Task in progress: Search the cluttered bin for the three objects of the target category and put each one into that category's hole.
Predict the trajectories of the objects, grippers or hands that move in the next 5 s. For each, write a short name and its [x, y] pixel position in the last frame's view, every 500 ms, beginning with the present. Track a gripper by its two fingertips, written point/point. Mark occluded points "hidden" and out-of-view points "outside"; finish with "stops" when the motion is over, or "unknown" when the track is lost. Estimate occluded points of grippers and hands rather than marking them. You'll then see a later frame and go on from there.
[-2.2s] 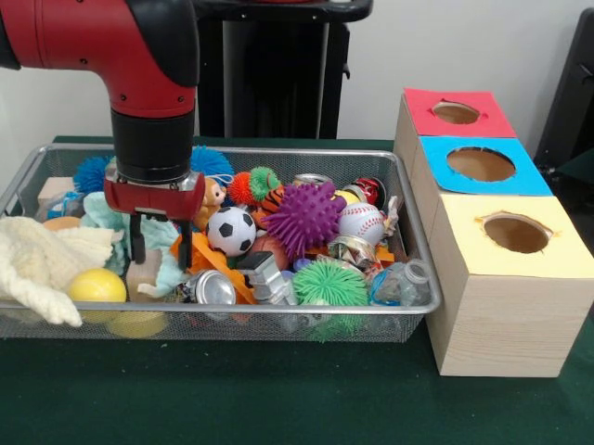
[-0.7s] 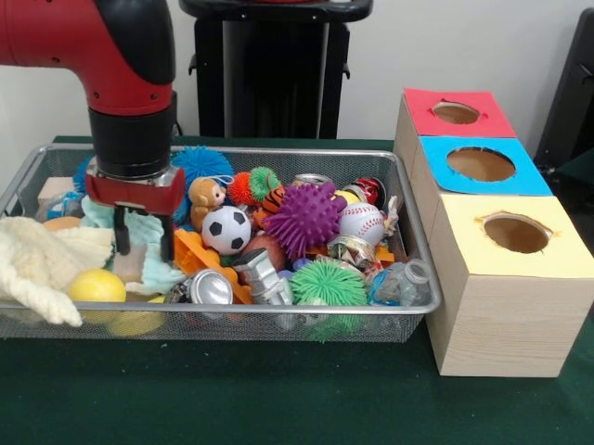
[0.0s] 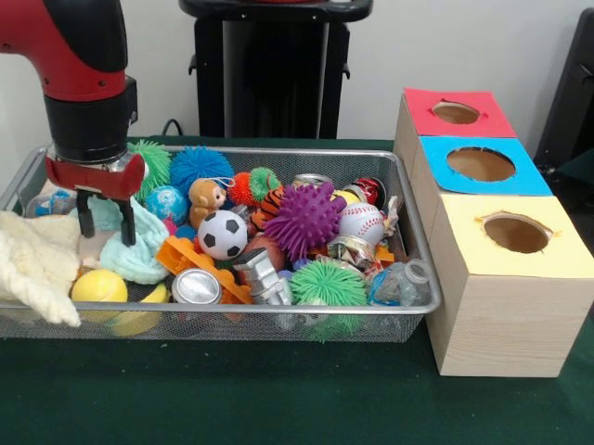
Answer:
mint green cloth: [124, 236] [125, 230] [128, 228] [132, 234] [135, 232] [138, 205] [149, 194] [170, 184] [199, 167] [240, 151] [274, 139]
wooden block: [99, 251] [103, 258] [106, 263] stops
gripper: [119, 243]/[88, 237] [127, 229]/[97, 224] [133, 234]/[104, 230] [132, 250]/[132, 250] [132, 245]/[132, 245] [134, 201]/[134, 201] [150, 175]/[150, 175] [179, 156]/[179, 156] [210, 127]/[210, 127] [243, 114]/[243, 114] [267, 95]/[267, 95]

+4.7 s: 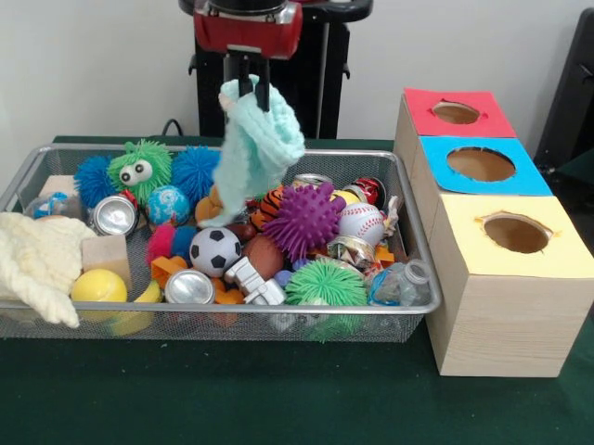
mint green cloth: [257, 146] [286, 134] [317, 126] [334, 120] [341, 170] [339, 183] stops
gripper: [251, 109]/[251, 109] [274, 90]/[274, 90] [310, 86]/[310, 86] [331, 79]/[331, 79] [340, 77]/[327, 76] [349, 78]/[314, 76] [335, 87]/[300, 85] [283, 118]/[251, 115] [242, 141]/[212, 138] [203, 164]/[174, 160] [183, 183]/[154, 178]

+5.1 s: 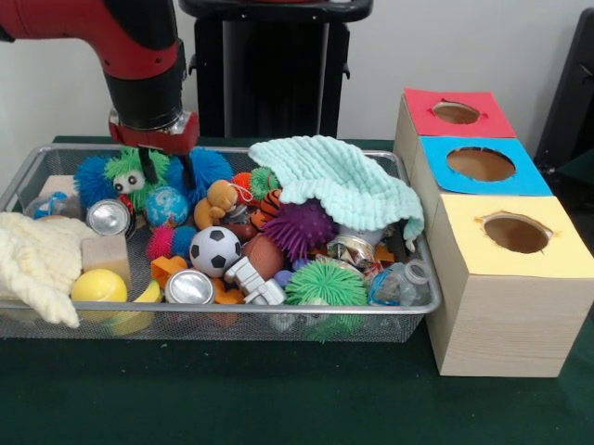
blue globe ball: [167, 208] [164, 211] [163, 211] [174, 214] [177, 213] [175, 215] [174, 216] [169, 220] [175, 213] [176, 212] [182, 204]
green spiky toy with eyes: [137, 177] [134, 183] [133, 184] [137, 188] [136, 190] [136, 189] [136, 189] [135, 191] [135, 193] [136, 192] [139, 188]
gripper: [180, 191]/[152, 186] [176, 201]/[147, 196] [173, 200]/[144, 196] [185, 206]/[155, 202] [197, 239]/[166, 235] [212, 249]/[181, 246] [206, 249]/[175, 246] [170, 241]/[138, 236] [147, 233]/[116, 227] [158, 221]/[128, 217] [167, 213]/[137, 211]

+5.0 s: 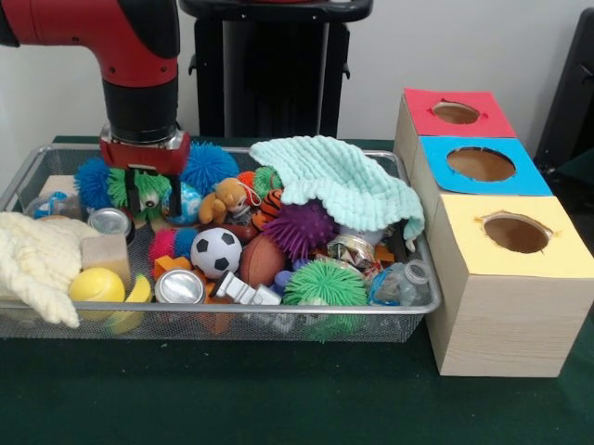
blue globe ball: [182, 204] [183, 202] [186, 197] [186, 192] [172, 201] [150, 216] stops
gripper: [166, 215]/[136, 212] [168, 214]/[138, 211] [171, 205]/[141, 202] [175, 185]/[144, 183] [185, 165]/[155, 163] [198, 155]/[169, 154] [199, 155]/[171, 154] [191, 173]/[164, 171] [186, 178]/[159, 175] [184, 140]/[156, 135] [195, 98]/[164, 91]

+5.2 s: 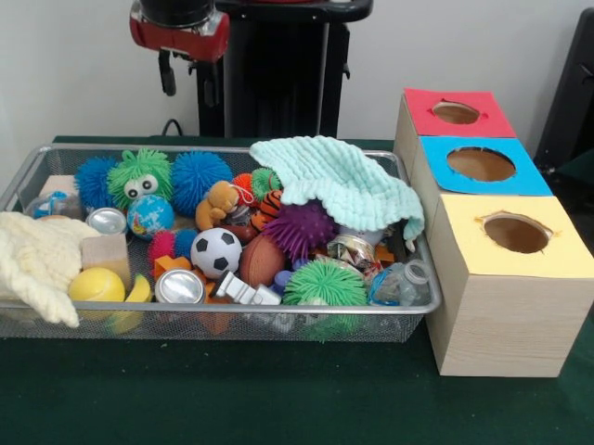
gripper: [195, 98]/[164, 91] [210, 135]/[179, 129] [209, 180]/[178, 175] [204, 183]/[172, 177] [207, 158]/[172, 150] [183, 225]/[144, 216] [168, 282]/[124, 274] [160, 319]/[114, 310] [138, 336]/[90, 330] [117, 342]/[67, 338] [104, 323]/[55, 319]

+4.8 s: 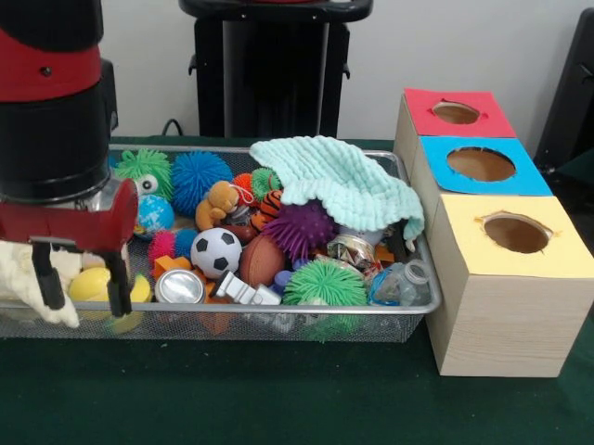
gripper: [105, 315]/[56, 311] [129, 231]/[80, 229] [151, 202]/[104, 201] [126, 229]/[80, 227] [121, 237]/[80, 236] [112, 242]/[72, 240] [97, 245]/[60, 243] [88, 254]/[53, 252] [74, 264]/[39, 263] [51, 270]/[15, 270] [31, 276]/outside

